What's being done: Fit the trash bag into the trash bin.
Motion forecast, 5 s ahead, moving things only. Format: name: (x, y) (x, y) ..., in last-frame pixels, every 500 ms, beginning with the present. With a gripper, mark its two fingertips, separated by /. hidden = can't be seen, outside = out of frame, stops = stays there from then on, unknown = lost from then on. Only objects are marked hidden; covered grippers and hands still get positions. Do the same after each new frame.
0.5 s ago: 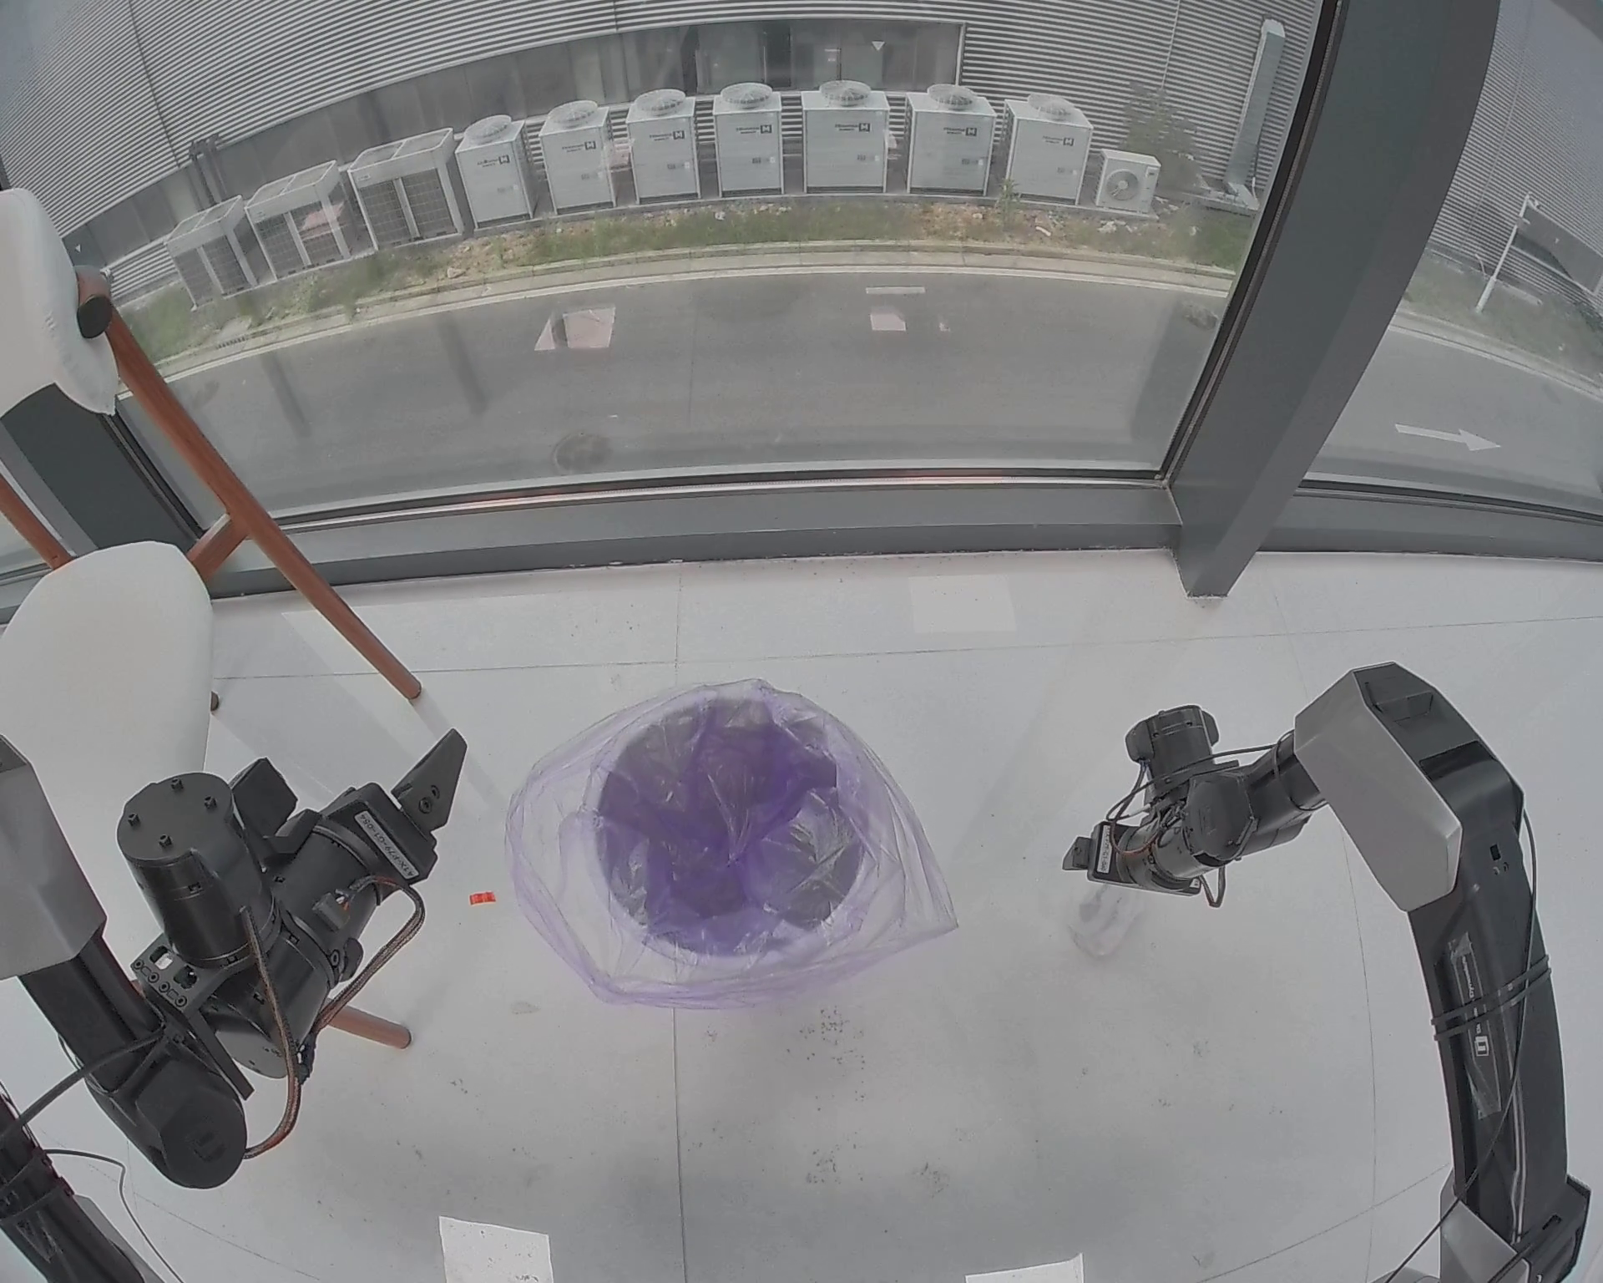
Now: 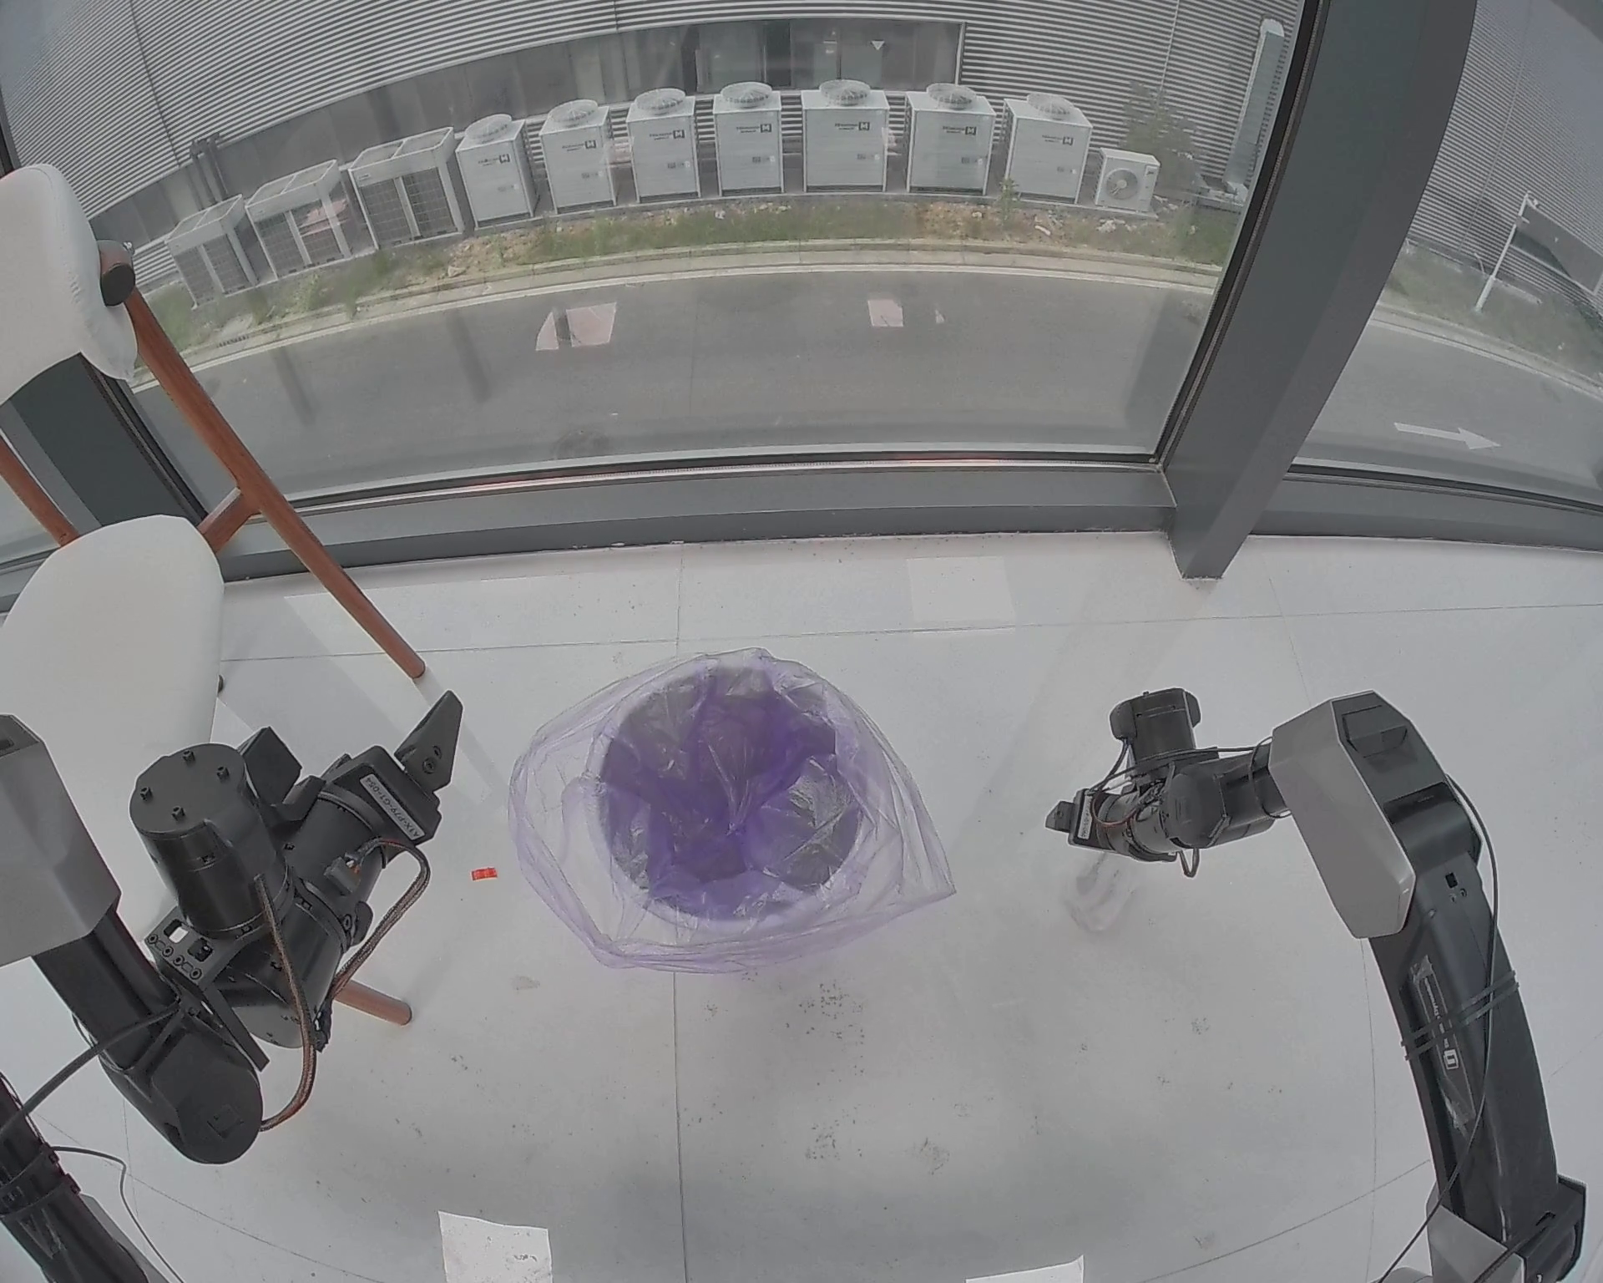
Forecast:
clear plastic bottle: (1102, 877) (1079, 801) (1056, 725) (992, 683) (868, 693) (744, 702) hidden hidden hidden hidden hidden
robot's left gripper: (351, 766)/(450, 707) (350, 763)/(449, 705) (341, 757)/(440, 697) (281, 744)/(379, 680) (238, 755)/(333, 689) (236, 750)/(330, 684) (227, 733)/(322, 667) (135, 720)/(216, 660) (32, 839)/(104, 809) (67, 1009)/(161, 1033) (82, 1069)/(191, 1119)
robot's right gripper: (1054, 825)/(1137, 842) (1087, 860)/(1126, 866) (1120, 754)/(1128, 757) (868, 677)/(880, 681) (713, 665)/(726, 668) (717, 653)/(730, 656) (683, 624)/(804, 652) (971, 425)/(1082, 496) (1422, 561)/(1495, 621) (1551, 929)/outside (1509, 1068)/(1592, 1013)

